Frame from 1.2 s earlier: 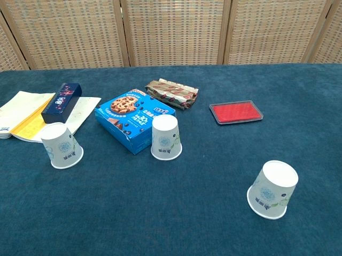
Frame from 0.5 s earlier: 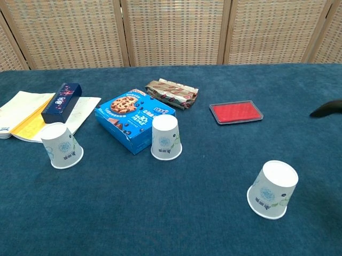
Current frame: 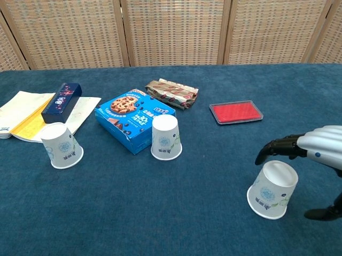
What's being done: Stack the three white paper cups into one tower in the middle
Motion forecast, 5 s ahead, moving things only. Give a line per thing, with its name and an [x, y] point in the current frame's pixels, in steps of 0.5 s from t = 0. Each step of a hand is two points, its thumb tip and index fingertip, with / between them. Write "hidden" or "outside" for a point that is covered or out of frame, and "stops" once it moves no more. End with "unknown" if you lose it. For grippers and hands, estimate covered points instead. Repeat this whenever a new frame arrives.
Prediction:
white paper cup: [273, 190] [281, 189] [243, 132] [197, 98] [175, 106] [168, 120] [166, 132] stops
right robot hand: [305, 214]/[256, 163] [289, 194]/[266, 175] [250, 134]/[229, 117] [199, 98]/[183, 83] [180, 108]/[159, 81] [182, 125]/[151, 80] [197, 123]/[160, 74] outside outside outside outside
left robot hand: outside outside outside outside outside outside outside outside outside [16, 154]/[54, 102] [43, 150]/[67, 120]

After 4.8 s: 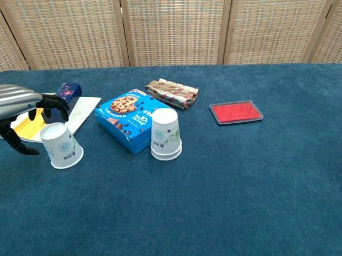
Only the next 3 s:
white paper cup: [61, 146] [64, 140] [93, 105] [137, 84] [160, 98] [163, 118] [165, 130]
left robot hand: [38, 153]/[67, 121] [50, 146]/[66, 120] [80, 110]/[92, 83] [125, 87]/[137, 59] [148, 99]/[163, 73] [137, 108]/[163, 73] [107, 90]/[133, 28]

